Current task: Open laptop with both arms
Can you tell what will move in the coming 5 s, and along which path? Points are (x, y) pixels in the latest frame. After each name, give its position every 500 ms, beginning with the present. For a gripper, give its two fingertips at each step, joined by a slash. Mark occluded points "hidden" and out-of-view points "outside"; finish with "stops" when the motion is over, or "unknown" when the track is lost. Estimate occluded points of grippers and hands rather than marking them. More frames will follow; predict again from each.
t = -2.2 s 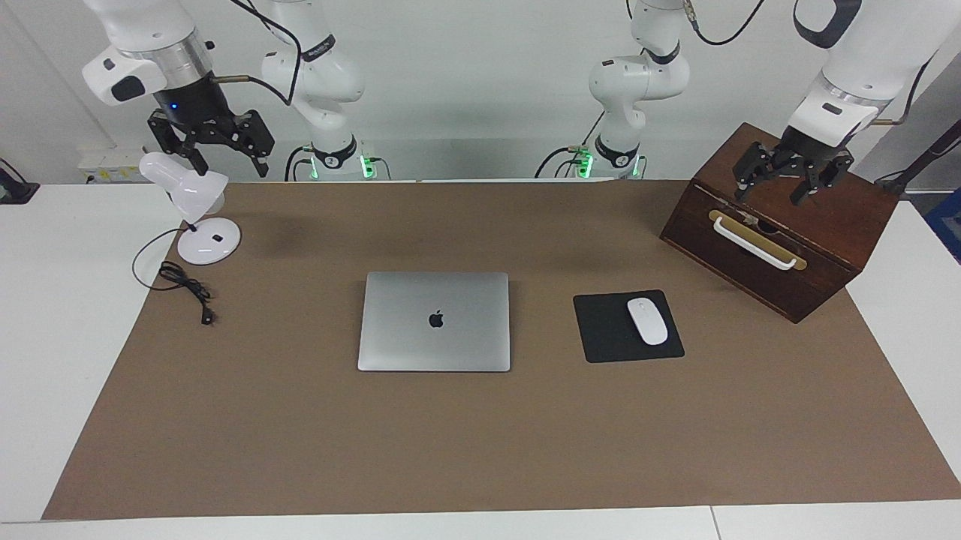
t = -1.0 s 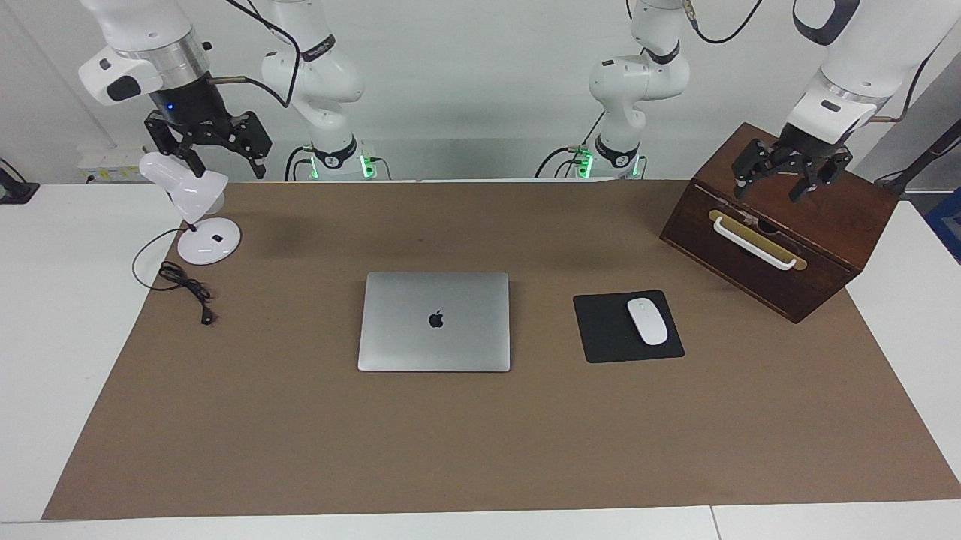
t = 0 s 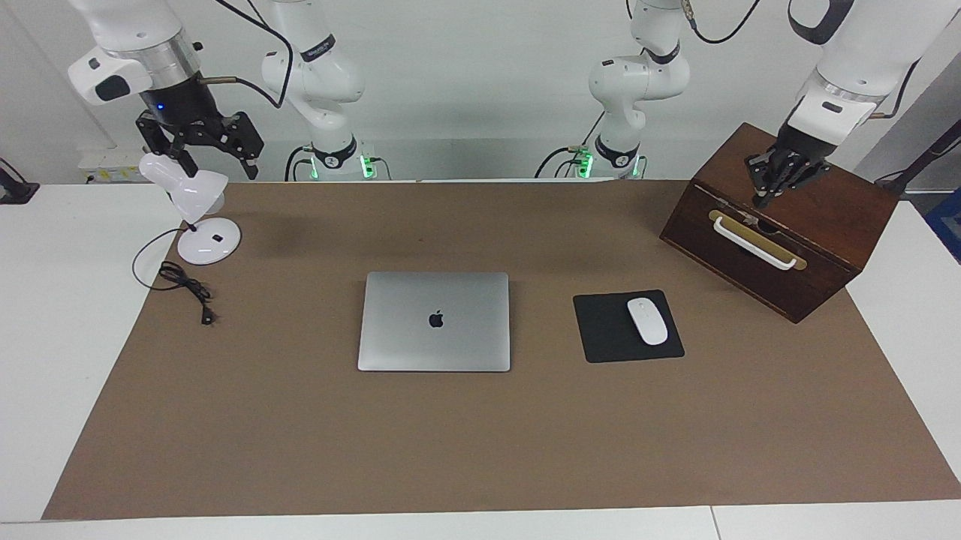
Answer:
robot's left gripper: (760, 202)/(761, 202) (756, 220)/(756, 220) (714, 253)/(715, 253) (644, 257)/(644, 257) (607, 248)/(607, 248) (570, 236)/(570, 236) (540, 238)/(540, 238) (517, 250)/(517, 251) (513, 256)/(513, 257) (505, 269)/(506, 269) (502, 277)/(502, 277)
robot's right gripper: (195, 173)/(251, 175) (195, 173)/(251, 175) (192, 173)/(248, 176) (192, 182)/(248, 184) (213, 202)/(265, 202) (253, 219)/(294, 221) (313, 236)/(343, 240) (367, 245)/(388, 253) (395, 240)/(407, 248) (415, 240)/(423, 248) (418, 248)/(426, 258)

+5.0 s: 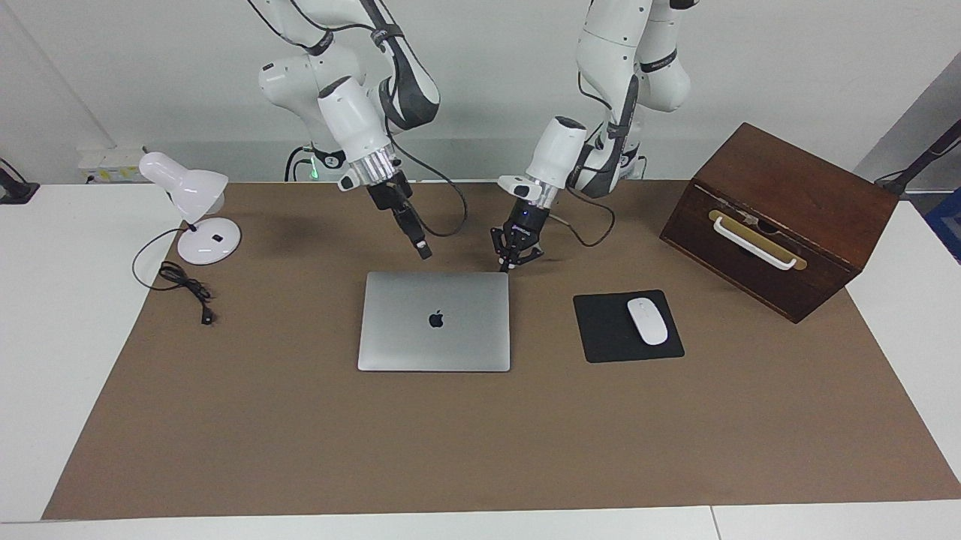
robot's right gripper: (418, 248)/(426, 258) (418, 262)/(428, 273) (419, 267)/(430, 279) (414, 271)/(426, 283) (415, 272)/(426, 284) (420, 275)/(431, 286) (421, 283)/(431, 293) (422, 293)/(434, 299) (410, 315)/(418, 320) (400, 327)/(412, 331) (396, 336)/(408, 339)

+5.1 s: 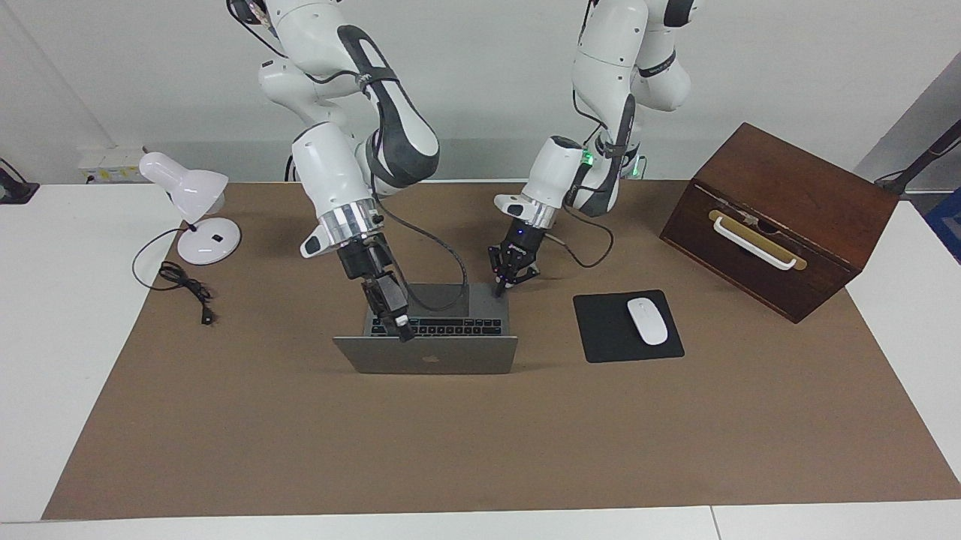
robot's left gripper: (499, 296)/(499, 296) (499, 296)/(499, 296) (499, 297)/(500, 297) (497, 296)/(497, 296) (507, 288)/(507, 288) (536, 271)/(536, 271) (598, 246)/(608, 249) (641, 229)/(687, 237) (703, 219)/(750, 222) (737, 186)/(786, 186) (728, 192)/(778, 192)
robot's right gripper: (395, 337)/(408, 339) (399, 338)/(413, 340) (420, 330)/(437, 329) (412, 324)/(436, 320) (339, 315)/(372, 311) (248, 273)/(288, 270) (179, 232)/(230, 233) (155, 213)/(211, 217) (147, 208)/(205, 212) (161, 206)/(219, 207) (157, 203)/(216, 204)

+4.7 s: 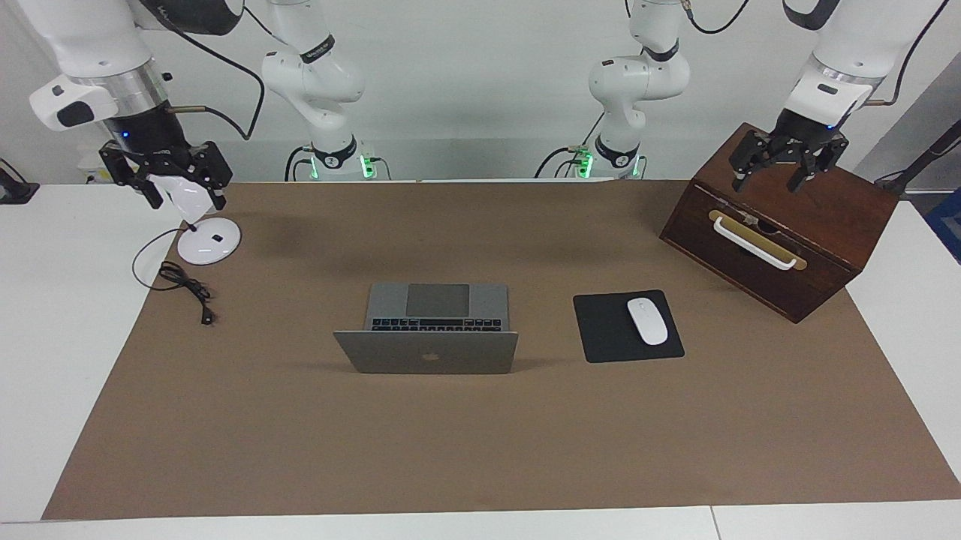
robot's left gripper: (741, 187)/(791, 186) (720, 194)/(770, 194) stops

